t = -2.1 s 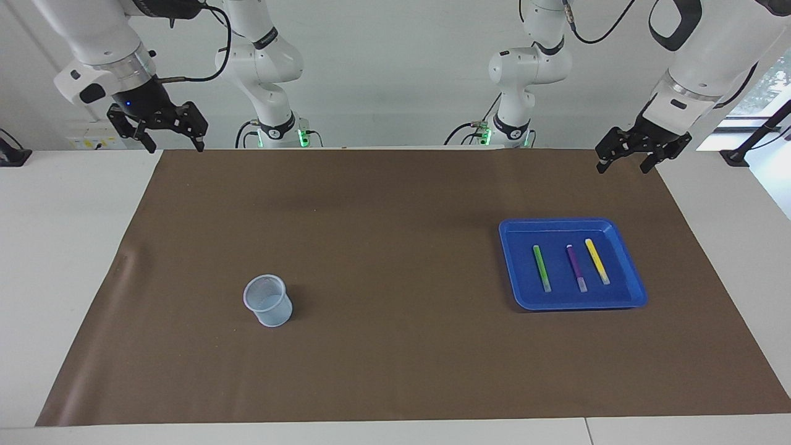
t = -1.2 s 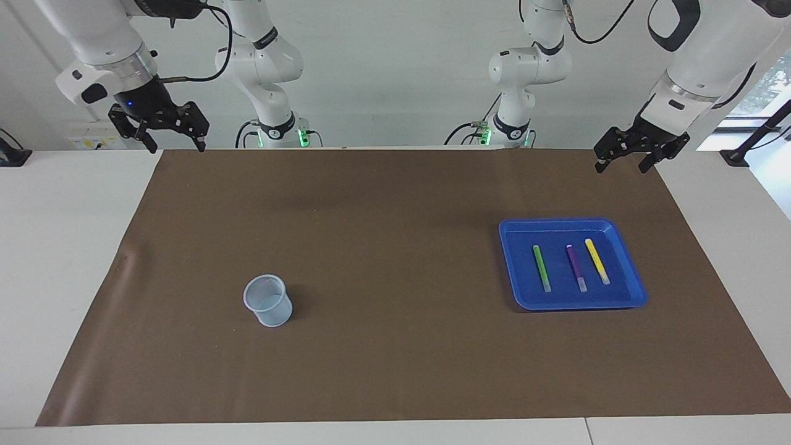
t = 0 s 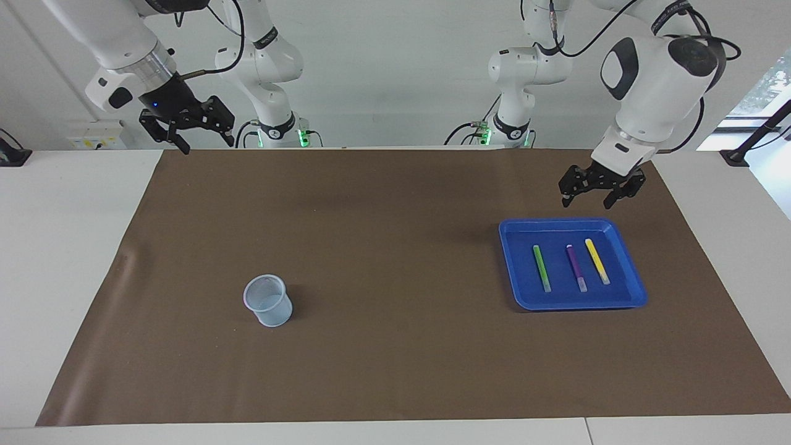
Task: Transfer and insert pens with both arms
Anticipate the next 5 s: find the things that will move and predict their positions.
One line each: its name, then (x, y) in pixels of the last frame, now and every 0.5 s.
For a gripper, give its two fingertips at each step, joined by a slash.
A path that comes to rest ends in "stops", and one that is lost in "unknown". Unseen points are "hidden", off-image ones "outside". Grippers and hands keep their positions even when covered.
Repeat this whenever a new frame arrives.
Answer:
green pen: (541, 268) (541, 268) (541, 268) (543, 268) (546, 265) (547, 250) (497, 245) (441, 240) (419, 232) stops
robot's left gripper: (549, 226)/(586, 228) (531, 264)/(564, 266) (531, 274)/(561, 275) (536, 276)/(555, 276) (544, 275)/(550, 275) (551, 258)/(556, 256) (500, 255)/(503, 251) (446, 249)/(447, 245) (420, 238)/(421, 234) stops
robot's right gripper: (202, 150)/(241, 141) (233, 157)/(265, 146) (273, 173)/(302, 159) (315, 195)/(338, 183) (338, 196)/(363, 186) (353, 204)/(371, 196) (376, 208)/(395, 202) (381, 216)/(398, 212) (391, 218)/(404, 214) (391, 218)/(404, 214) (394, 221)/(399, 220)

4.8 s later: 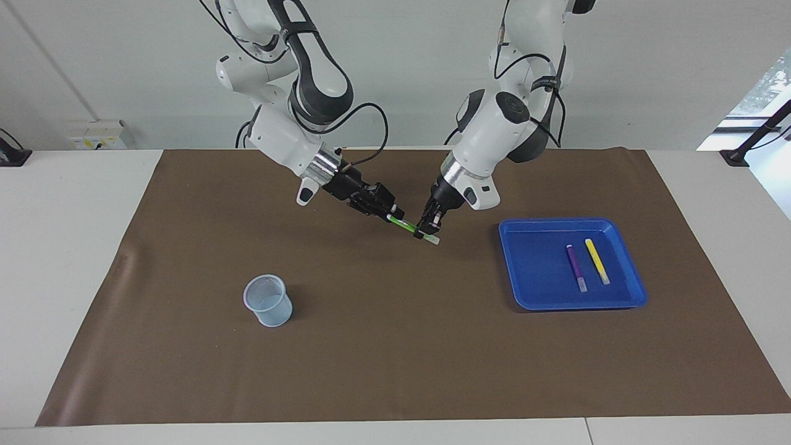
green pen: (413, 230) (415, 231) (411, 230) (331, 238) (279, 255) (267, 271) (265, 277) (268, 292) (268, 297) stops
purple pen: (576, 268) (576, 268) (576, 268) (576, 268) (576, 268) (576, 268) (576, 268) (577, 268) (562, 258) (546, 248) (479, 248)
robot's left gripper: (418, 237)/(419, 233) (420, 239)/(420, 234) (419, 244)/(424, 230) (451, 253)/(471, 237) (520, 261)/(550, 256) (572, 260)/(607, 262) (558, 267)/(590, 270) (570, 269)/(580, 270) (572, 259)/(578, 259) (521, 252)/(524, 249) (467, 252)/(468, 248)
robot's right gripper: (392, 220)/(402, 217) (395, 220)/(399, 219) (396, 219)/(400, 217) (311, 219)/(318, 217) (260, 249)/(268, 246) (255, 263)/(264, 260) (255, 267)/(263, 264) (242, 263)/(269, 252) (286, 238)/(323, 222) (345, 216)/(372, 205) (367, 219)/(385, 213)

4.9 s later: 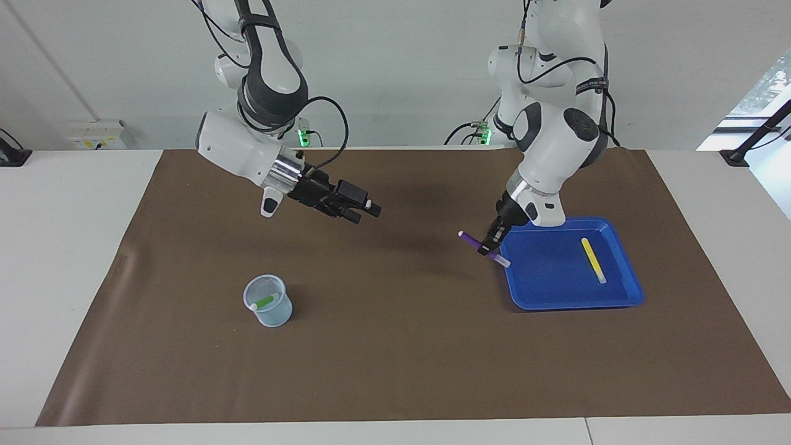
purple pen: (484, 248) (435, 240) (422, 237) (420, 236) (418, 233) (418, 232) (417, 233) (414, 232) (341, 230) (257, 259) (254, 267)
robot's left gripper: (472, 253)/(474, 249) (432, 245)/(433, 241) (420, 241)/(420, 237) (419, 239)/(420, 235) (416, 236)/(417, 231) (415, 235)/(416, 231) (416, 236)/(417, 231) (421, 242)/(427, 227) (462, 251)/(484, 239) (532, 251)/(561, 247) (576, 250)/(609, 251)
robot's right gripper: (364, 219)/(382, 213) (396, 213)/(414, 207) (398, 219)/(409, 216) (395, 222)/(403, 220) (398, 223)/(406, 221) (398, 223)/(406, 221) (400, 223)/(405, 222) (398, 222)/(402, 221) (297, 224)/(304, 221) (241, 253)/(249, 250) (252, 270)/(260, 266)

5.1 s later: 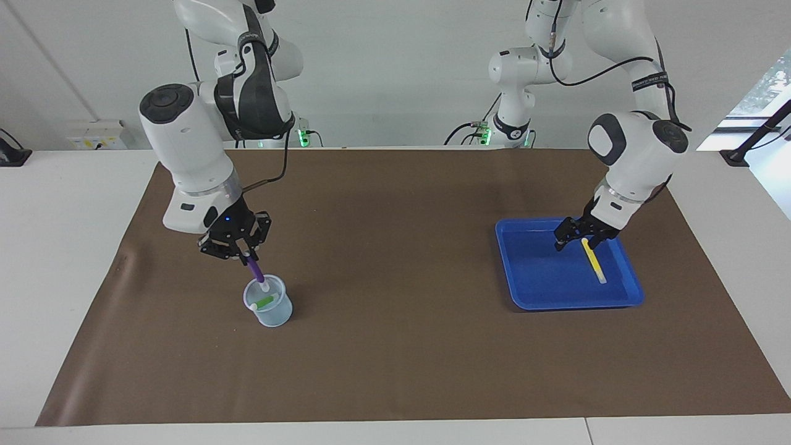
purple pen: (255, 268) (265, 284) (263, 290) stops
yellow pen: (593, 260) (593, 260) (593, 260) (591, 261) (582, 257) (548, 248) (462, 242) (437, 244) (426, 238) stops
robot's left gripper: (578, 252)/(610, 254) (576, 262)/(607, 262) (576, 264)/(605, 264) (590, 267)/(596, 268) (580, 262)/(586, 262) (522, 252)/(526, 249) (465, 250)/(467, 246) (436, 250)/(437, 246) (430, 246)/(431, 242) stops
robot's right gripper: (253, 270)/(261, 266) (247, 267)/(275, 254) (299, 238)/(334, 222) (363, 225)/(391, 218) (395, 218)/(420, 214) (404, 220)/(428, 216) (405, 224)/(425, 219) (406, 220)/(426, 215) (404, 224)/(420, 220) (405, 225)/(419, 222) (404, 229)/(411, 228)

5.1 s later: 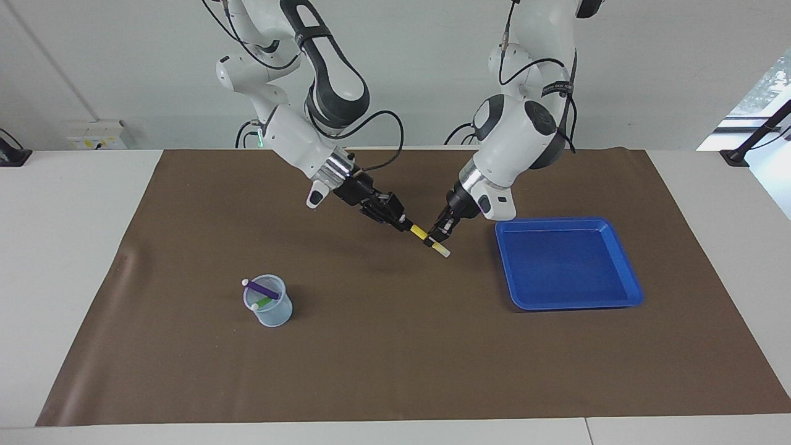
yellow pen: (424, 237) (424, 237) (425, 237) (423, 237) (371, 231) (268, 237) (267, 264) (263, 278) (271, 293) stops
robot's left gripper: (428, 245)/(430, 241) (426, 244)/(428, 240) (428, 245)/(430, 241) (427, 245)/(429, 240) (431, 252)/(446, 234) (499, 240)/(525, 229) (572, 215)/(605, 210) (584, 173)/(622, 172) (596, 154)/(637, 155) (599, 158)/(641, 159) (601, 166)/(642, 166)
robot's right gripper: (405, 229)/(410, 228) (405, 228)/(413, 226) (409, 226)/(414, 225) (409, 226)/(414, 225) (362, 223)/(369, 220) (258, 226)/(266, 222) (255, 258)/(263, 254) (252, 268)/(260, 264) (236, 265)/(271, 248) (206, 219)/(250, 200) (182, 172)/(229, 156)

